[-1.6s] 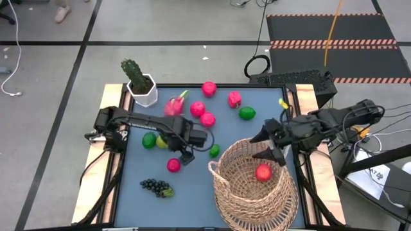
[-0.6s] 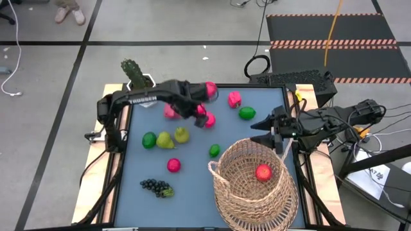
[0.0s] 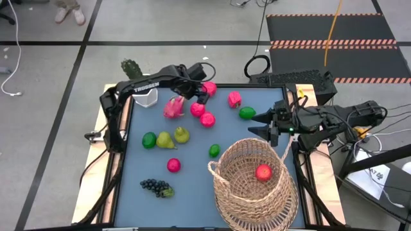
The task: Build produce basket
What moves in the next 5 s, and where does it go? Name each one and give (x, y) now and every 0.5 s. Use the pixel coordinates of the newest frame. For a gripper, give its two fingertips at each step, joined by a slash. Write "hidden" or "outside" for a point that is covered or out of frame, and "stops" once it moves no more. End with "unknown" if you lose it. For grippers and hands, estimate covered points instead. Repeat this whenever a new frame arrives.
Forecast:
red apple: (207, 119) (208, 120) (208, 120) (209, 121) (209, 121) (210, 123) (211, 125) (211, 125) (212, 126) (215, 125) (216, 125)
robot's left gripper: (191, 97)/(202, 102) (192, 102)/(205, 108) (192, 104)/(204, 110) (193, 105)/(203, 110) (193, 105)/(205, 111) (194, 106)/(206, 111) (194, 109)/(207, 115) (194, 110)/(207, 115) (194, 112)/(207, 117) (195, 113)/(206, 117) (196, 108)/(208, 112)

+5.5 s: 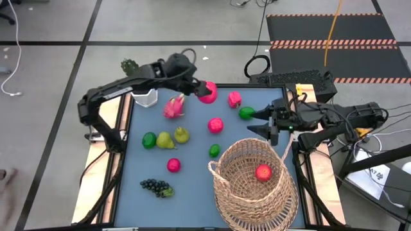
red apple: (207, 94) (215, 90) (223, 87) (227, 85) (227, 84) (227, 84) (227, 84) (227, 86) (227, 88) (228, 89) (229, 91)
robot's left gripper: (201, 91)/(212, 92) (217, 88)/(222, 87) (224, 87)/(225, 87) (224, 79)/(224, 89) (224, 74)/(225, 94) (224, 73)/(225, 95) (224, 73)/(225, 95) (224, 74)/(225, 96) (224, 79)/(225, 94) (225, 78)/(221, 88) (228, 84)/(224, 95)
robot's right gripper: (247, 126)/(249, 115) (247, 116)/(249, 104) (248, 111)/(250, 97) (247, 111)/(249, 97) (247, 111)/(249, 97) (247, 111)/(249, 97) (247, 111)/(249, 97) (248, 109)/(250, 94) (240, 107)/(247, 83) (245, 103)/(251, 81) (245, 102)/(252, 80)

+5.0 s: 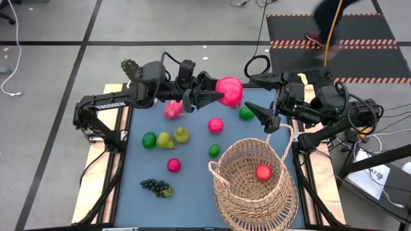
red apple: (229, 91) (229, 94) (229, 97) (229, 98) (229, 98) (229, 99) (228, 101) (230, 101) (234, 104) (237, 119) (237, 143)
robot's left gripper: (228, 84)/(224, 95) (230, 84)/(225, 98) (230, 89)/(224, 104) (230, 88)/(223, 104) (230, 90)/(224, 105) (230, 91)/(223, 107) (230, 93)/(223, 108) (228, 92)/(218, 104) (225, 89)/(217, 99) stops
robot's right gripper: (245, 102)/(251, 80) (246, 103)/(247, 89) (243, 103)/(245, 94) (240, 106)/(240, 99) (240, 104)/(241, 100) (240, 104)/(240, 104) (242, 104)/(242, 104) (242, 104)/(242, 104) (248, 104)/(248, 104) (249, 119)/(249, 119) (247, 146)/(247, 146)

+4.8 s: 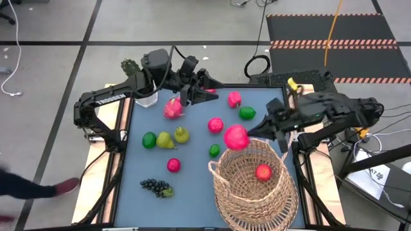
red apple: (236, 137) (239, 152) (242, 157) (245, 162) (245, 166) stops
robot's left gripper: (224, 87)/(219, 97) (224, 88)/(220, 99) (225, 89)/(220, 101) (225, 89)/(220, 101) (225, 94)/(220, 106) (225, 95)/(220, 108) (225, 95)/(220, 107) (224, 93)/(221, 105) (219, 97)/(222, 112) (192, 124)/(203, 135) (182, 146)/(196, 155)
robot's right gripper: (248, 135)/(248, 135) (248, 148)/(248, 148) (254, 155)/(254, 155) (248, 159)/(248, 159) (249, 161)/(249, 161) (248, 162)/(249, 162) (248, 164)/(250, 159) (253, 162)/(254, 156) (261, 147)/(260, 142) (267, 130)/(266, 124) (271, 126)/(270, 119)

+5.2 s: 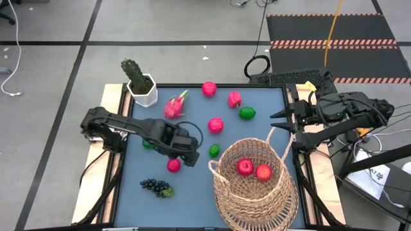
red apple: (216, 125) (216, 125) (216, 125) (216, 125) (216, 126) (217, 126) (217, 127) (218, 128) (219, 128) (220, 125) (219, 114)
robot's left gripper: (174, 155)/(189, 162) (182, 147)/(199, 150) (202, 120)/(215, 127) (208, 120)/(214, 134) (209, 118)/(215, 132) (212, 118)/(217, 133) (213, 120)/(218, 134) (214, 121)/(219, 135) (215, 123)/(219, 135) (216, 121)/(221, 134) (215, 111)/(221, 124)

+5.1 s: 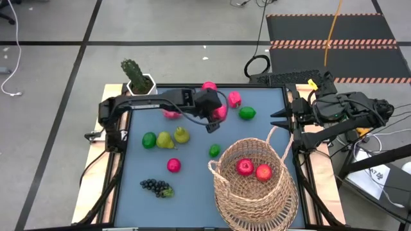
red apple: (218, 112) (211, 103) (192, 94) (162, 81) (137, 71) (137, 72) (138, 74) (138, 76) (138, 73) stops
robot's left gripper: (215, 108)/(220, 121) (208, 98)/(214, 113) (194, 90)/(199, 106) (162, 76)/(163, 93) (144, 66)/(144, 84) (145, 65)/(146, 85) (143, 62)/(147, 88) (143, 62)/(148, 88) (144, 63)/(147, 87) (146, 70)/(144, 81) (148, 75)/(142, 75)
robot's right gripper: (270, 123)/(271, 117) (266, 124)/(267, 118) (251, 124)/(251, 118) (237, 117)/(238, 111) (236, 114)/(237, 108) stops

